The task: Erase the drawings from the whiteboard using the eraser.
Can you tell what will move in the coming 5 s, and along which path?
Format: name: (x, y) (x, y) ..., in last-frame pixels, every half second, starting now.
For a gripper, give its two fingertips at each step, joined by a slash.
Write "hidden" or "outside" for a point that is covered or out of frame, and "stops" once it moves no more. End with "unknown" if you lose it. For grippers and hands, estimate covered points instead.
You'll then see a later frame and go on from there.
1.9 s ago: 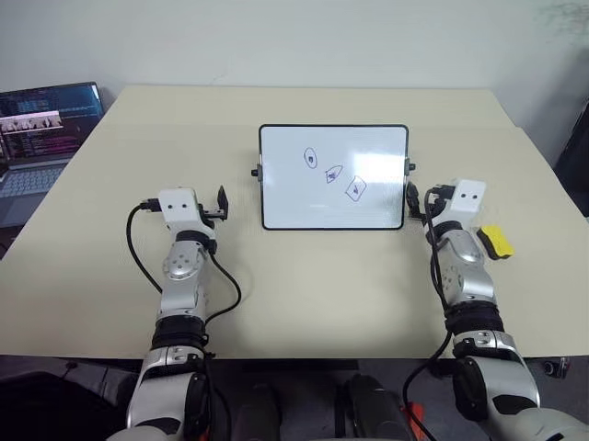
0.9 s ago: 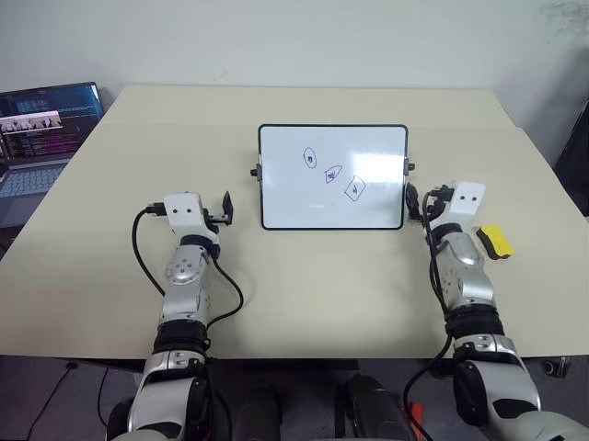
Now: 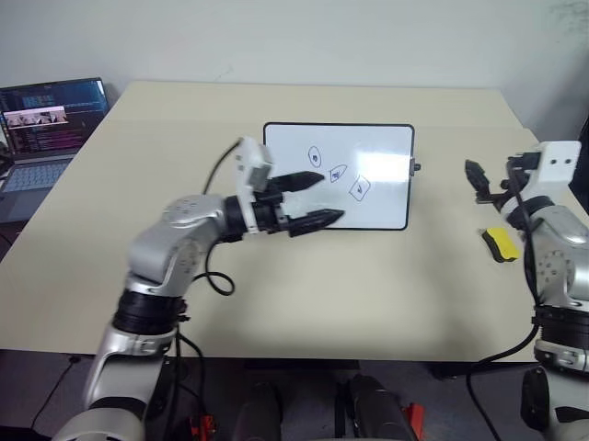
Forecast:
yellow and black eraser: (497, 243) (497, 243) (497, 243) (497, 243) (497, 243) (497, 243) (492, 229) (411, 155) (364, 137) (329, 138) (306, 154)
left gripper: (344, 212)/(325, 177) (394, 252)/(378, 214) (400, 264)/(384, 226) (395, 270)/(380, 232) (392, 270)/(376, 232) (390, 269)/(374, 232) (378, 263)/(363, 227) (306, 219)/(283, 191) (290, 205)/(263, 178) (291, 201)/(262, 174) (291, 200)/(263, 172)
right gripper: (467, 161)/(511, 158) (480, 201)/(526, 184) (483, 220)/(525, 192) (483, 237)/(522, 205) (486, 242)/(508, 229) (487, 243)/(504, 234) (481, 231)/(498, 221) (400, 161)/(419, 149) (353, 145)/(371, 133) (320, 145)/(336, 133) (298, 161)/(314, 149)

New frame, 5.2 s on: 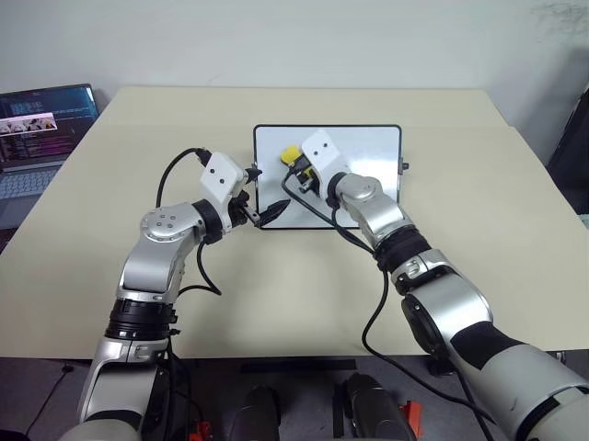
yellow and black eraser: (298, 162) (299, 178) (306, 187) (318, 177) (327, 157) (308, 171) (317, 153) (302, 161) (316, 149) (307, 172) (334, 156)
right gripper: (290, 169)/(306, 157) (291, 186)/(306, 173) (298, 194)/(313, 181) (309, 185)/(324, 171) (319, 165)/(334, 151) (299, 178)/(314, 165) (309, 160)/(324, 148) (294, 169)/(309, 156) (308, 156)/(324, 142) (299, 179)/(313, 165) (326, 164)/(341, 149)

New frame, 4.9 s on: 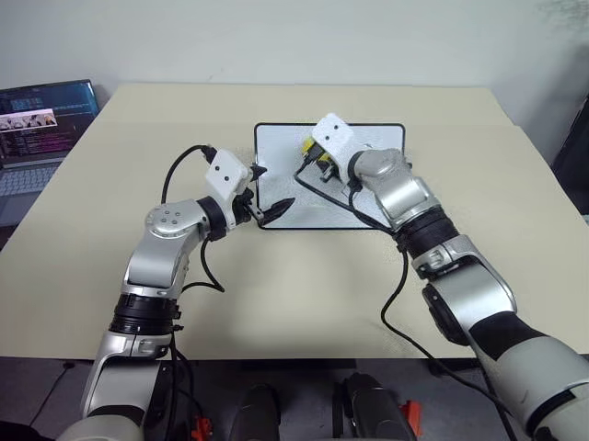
yellow and black eraser: (319, 152) (390, 169) (414, 163) (401, 163) (385, 163) (370, 163) (338, 190) (357, 164) (352, 180) (351, 174) (347, 191)
left gripper: (295, 198)/(268, 169) (263, 201)/(238, 165) (262, 206)/(238, 170) (267, 209)/(244, 173) (274, 212)/(250, 178) (281, 216)/(259, 181) (281, 216)/(259, 182) (281, 215)/(258, 180) (280, 216)/(258, 181) stops
right gripper: (311, 160)/(327, 146) (387, 179)/(399, 162) (408, 174)/(422, 154) (395, 173)/(409, 155) (378, 172)/(393, 157) (363, 171)/(377, 156) (331, 198)/(344, 184) (350, 172)/(364, 157) (346, 188)/(359, 173) (344, 182)/(357, 167) (340, 199)/(352, 184)

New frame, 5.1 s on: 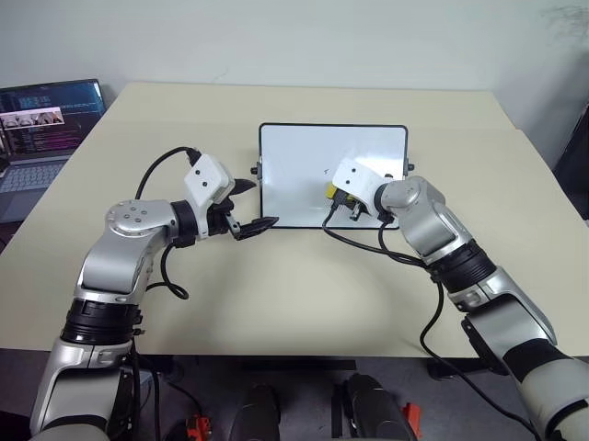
yellow and black eraser: (346, 195) (352, 167) (337, 193) (344, 172) (351, 188) (343, 175) (353, 182) (400, 170) (419, 166) (405, 156) (390, 169)
left gripper: (279, 219)/(257, 185) (279, 217)/(257, 183) (279, 215)/(257, 180) (279, 214)/(256, 179) (279, 214)/(256, 179) (279, 212)/(256, 178) (274, 212)/(252, 178) stops
right gripper: (340, 203)/(352, 187) (345, 175)/(358, 160) (331, 201)/(342, 186) (337, 180)/(350, 165) (346, 197)/(356, 181) (336, 184)/(349, 169) (348, 191)/(358, 175) (396, 180)/(406, 162) (415, 176)/(426, 158) (400, 166)/(412, 148) (385, 178)/(396, 162)

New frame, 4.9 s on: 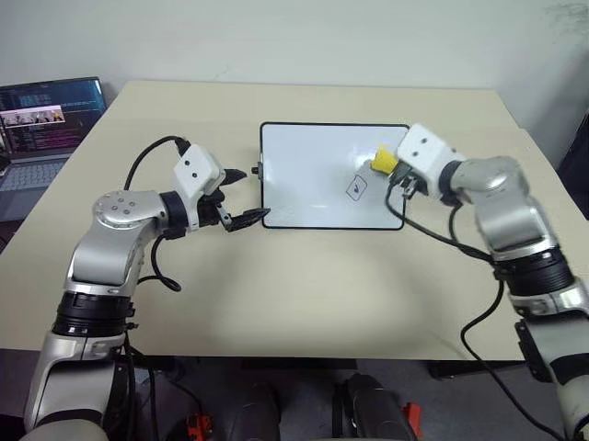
yellow and black eraser: (391, 164) (387, 186) (365, 206) (375, 191) (375, 178) (373, 209) hidden hidden hidden (373, 212) hidden
right gripper: (387, 174)/(398, 157) (380, 195)/(392, 179) (361, 214)/(370, 198) (369, 199)/(380, 184) (368, 186)/(380, 171) (368, 217)/(376, 200) (372, 176)/(385, 162) (369, 189)/(380, 174) (365, 206)/(375, 190) (368, 220)/(376, 204) (389, 166)/(402, 152)

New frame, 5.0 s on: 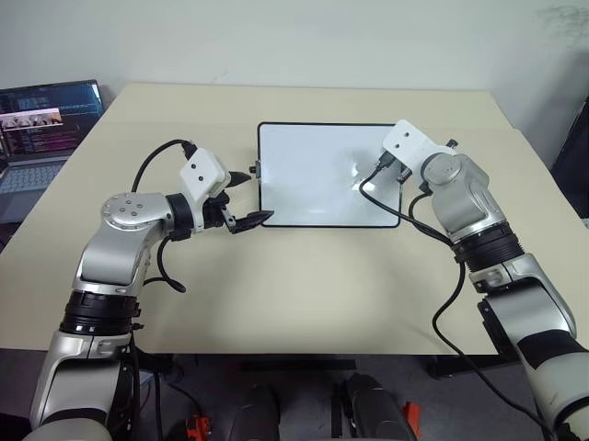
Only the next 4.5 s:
yellow and black eraser: hidden (371, 214) hidden (363, 229) (382, 164) (516, 218) (504, 238) (499, 240) stops
left gripper: (274, 211)/(252, 177) (273, 211)/(252, 177) (273, 211)/(252, 177) (274, 211)/(252, 176) (297, 220)/(280, 181) (390, 251)/(380, 206) (393, 262)/(383, 217) (386, 254)/(373, 210) (271, 137)/(231, 112) (228, 164)/(184, 153)
right gripper: (389, 166)/(402, 152) (368, 222)/(374, 206) (378, 184)/(390, 169) (365, 225)/(370, 208) (375, 175)/(391, 157) (506, 225)/(526, 212) (494, 242)/(513, 232) (483, 237)/(515, 201) (451, 171)/(484, 155) (428, 177)/(465, 175)

